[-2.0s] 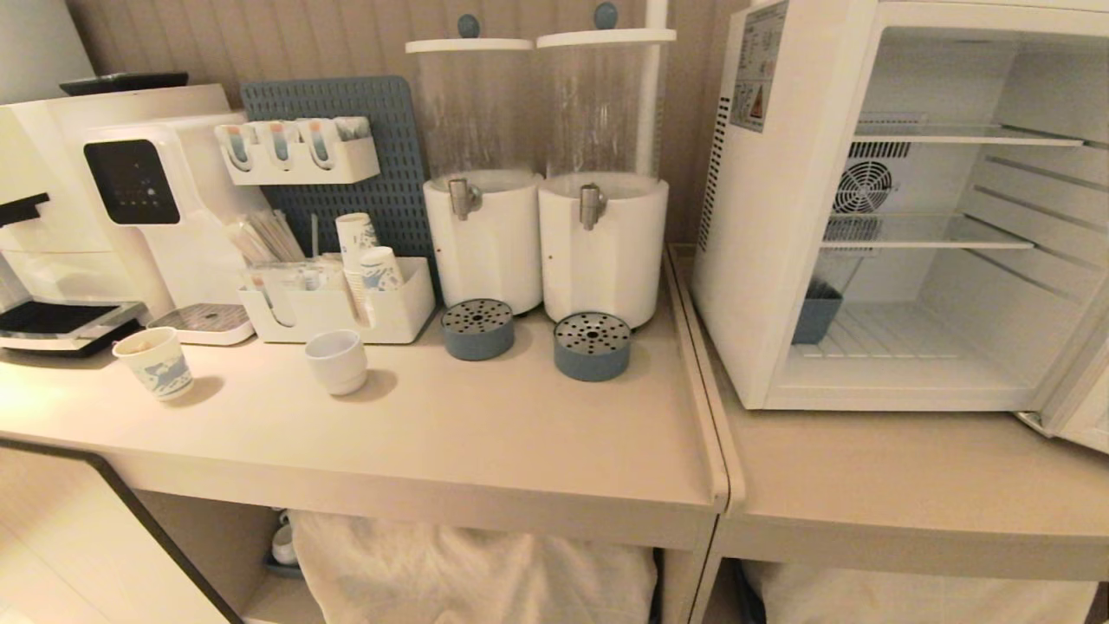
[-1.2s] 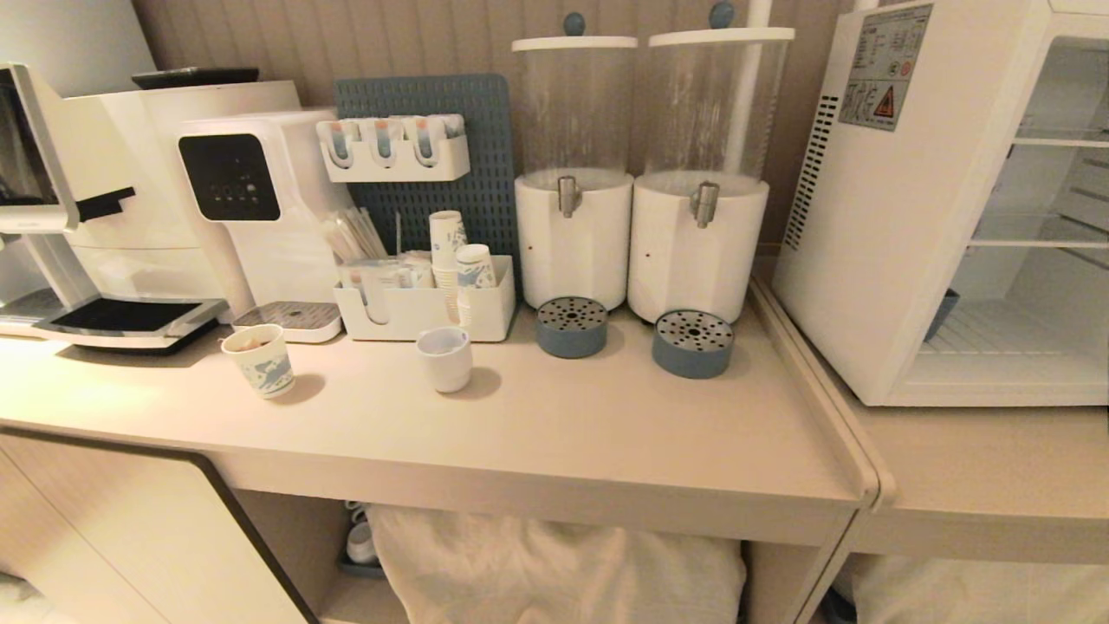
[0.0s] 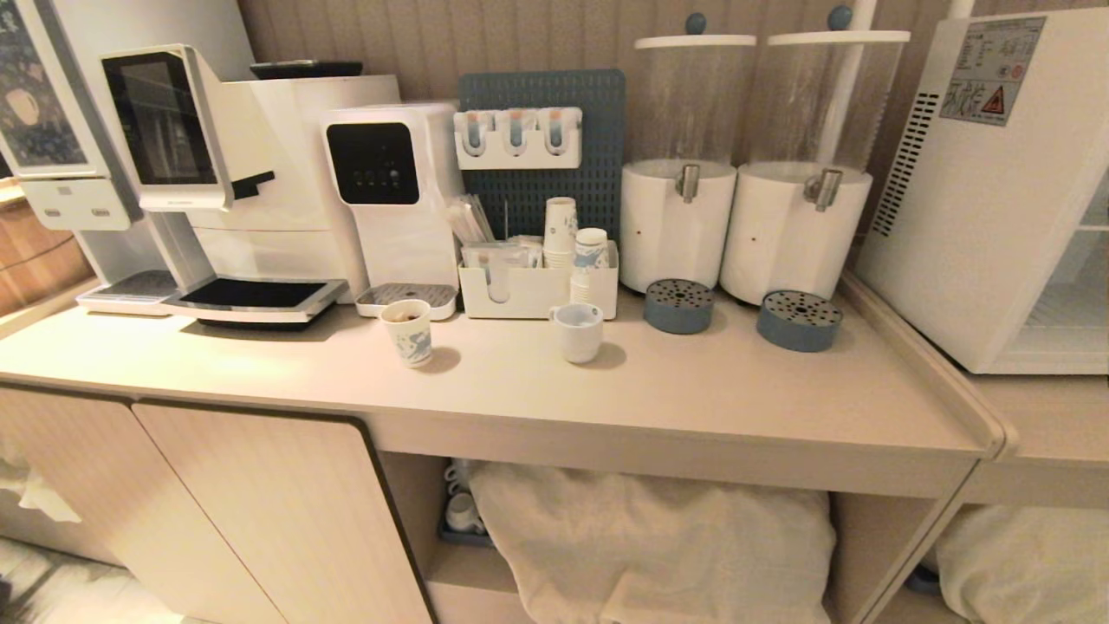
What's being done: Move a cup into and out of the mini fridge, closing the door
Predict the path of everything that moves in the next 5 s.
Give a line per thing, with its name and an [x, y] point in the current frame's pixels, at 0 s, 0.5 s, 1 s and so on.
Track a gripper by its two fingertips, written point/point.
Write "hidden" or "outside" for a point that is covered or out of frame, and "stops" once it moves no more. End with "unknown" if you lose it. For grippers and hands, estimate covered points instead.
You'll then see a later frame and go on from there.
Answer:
white paper cup with blue print: hidden hidden hidden hidden [921, 294] [816, 312] [760, 353] [768, 352] [777, 346] stops
robot's right gripper: outside outside outside [1081, 330]/outside [889, 332]/[923, 326] [779, 349]/[813, 339] [746, 392]/[774, 380] [758, 393]/[786, 384] [759, 405]/[799, 393] [787, 369]/[844, 357] [981, 335]/[1068, 318]

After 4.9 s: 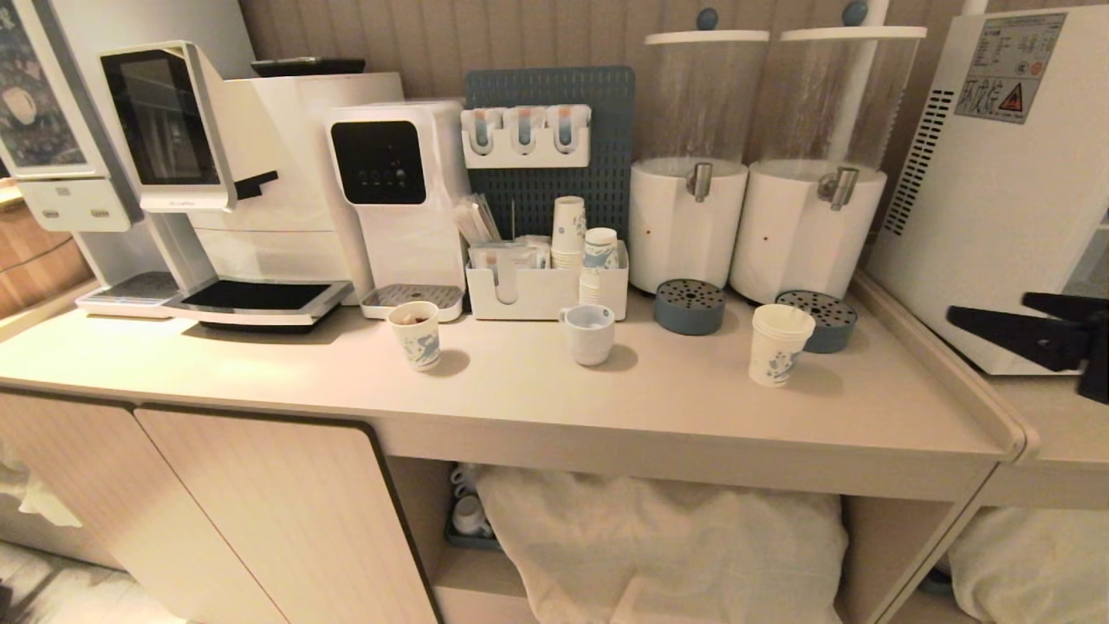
white paper cup with blue print: [778, 345] [778, 345] [778, 345] [778, 345] [778, 345] [778, 345] [766, 333] [751, 319] [717, 311] [655, 313] [593, 315]
robot's right gripper: [940, 330]/[1022, 315] [939, 316]/[960, 279] outside outside outside stops

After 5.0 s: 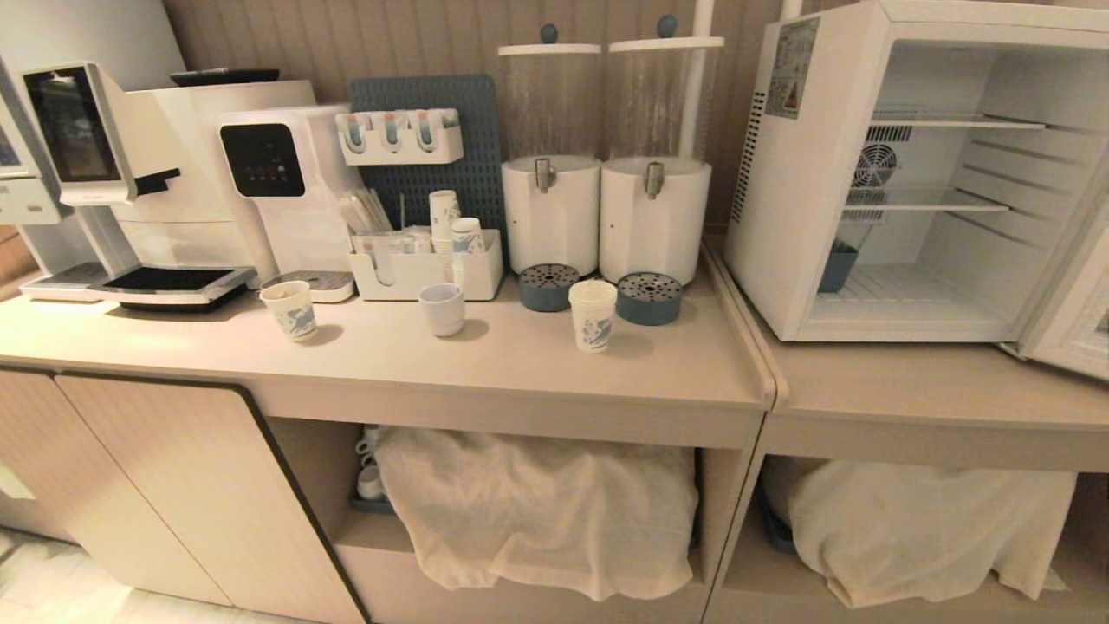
white paper cup with blue print: [593, 315] [531, 317] [470, 319] [412, 320] [353, 321] [295, 321] [249, 321] [234, 321] [220, 321] [207, 321] [186, 321]
mini fridge door with glass window: [1078, 315] [1055, 267] [1031, 234] [1007, 231] [976, 231] [936, 234] [900, 234] [881, 233] [862, 232] [839, 231] [815, 229]

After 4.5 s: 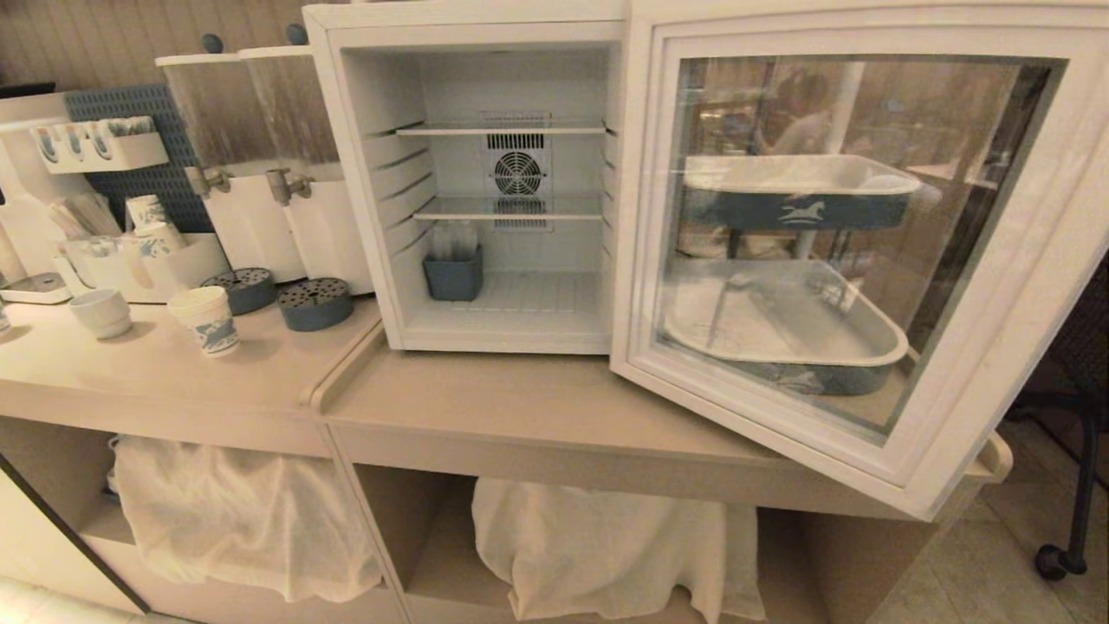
white paper cup with blue print: [206, 321] [185, 321] [164, 321] stops
mini fridge door with glass window: [837, 231] [813, 229] [790, 227] [787, 227] [787, 227] [787, 227] [787, 227] [787, 227] [787, 227] [786, 228] [764, 242]
robot's right gripper: outside outside outside outside outside outside outside [988, 287]/[987, 287] [941, 281]/[941, 280] [902, 278]/[901, 278] [832, 253]/[833, 253]

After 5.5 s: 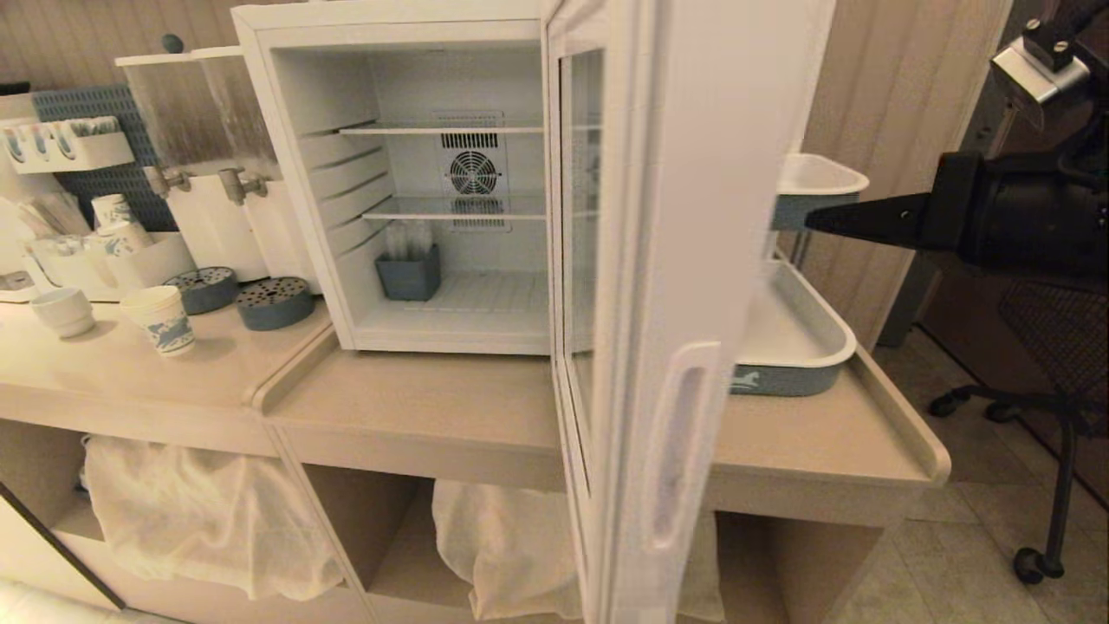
mini fridge door with glass window: [655, 274] [402, 269] [352, 243] [342, 235] [341, 234] [341, 234] [341, 233] [341, 224] [345, 214] stops
robot's right gripper: [806, 235]/[807, 236] [806, 230]/[808, 231] [844, 245]/[846, 245] [892, 227]/[894, 227] [770, 250]/[771, 250] [563, 256]/[565, 255] [454, 288]/[456, 287] [423, 299]/[425, 298] [423, 309]/[425, 308] [448, 296]/[451, 295] [708, 156]/[711, 156]

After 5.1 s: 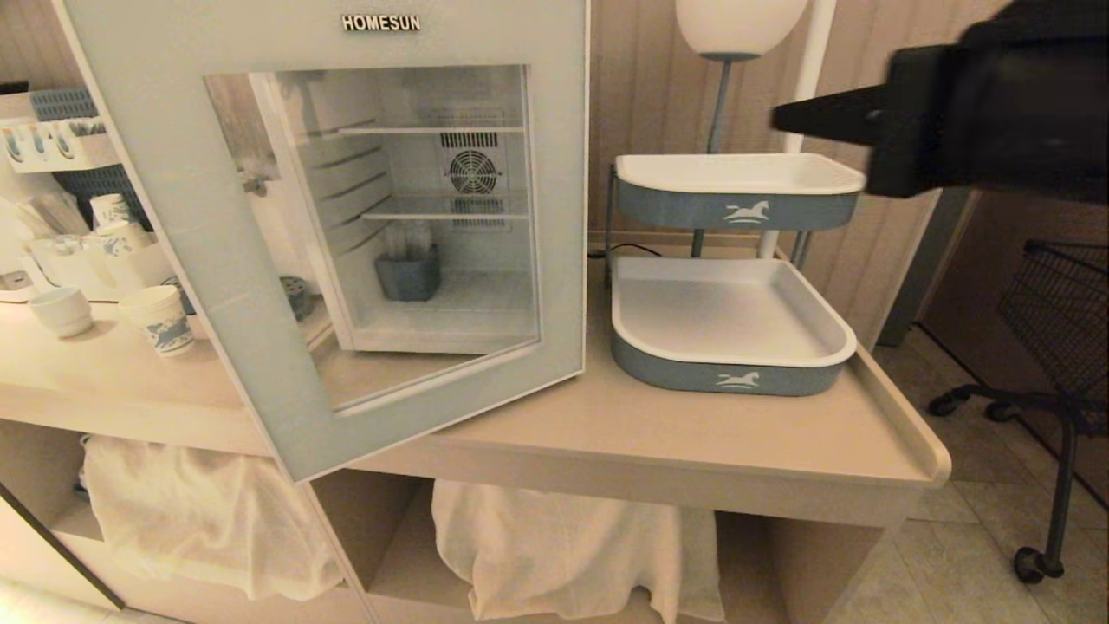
white paper cup with blue print: [161, 321] [161, 321] [161, 321] [161, 321] [172, 321] [219, 322] [279, 321] [329, 320] stops
mini fridge door with glass window: [347, 211] [347, 211] [347, 211] [347, 211] [372, 211] [472, 210] [583, 210] [674, 210] [688, 209] [687, 206] [677, 193]
robot's right gripper: [774, 142]/[776, 141] outside outside outside outside outside outside outside outside [827, 263]/[828, 262] [633, 258]/[634, 258]

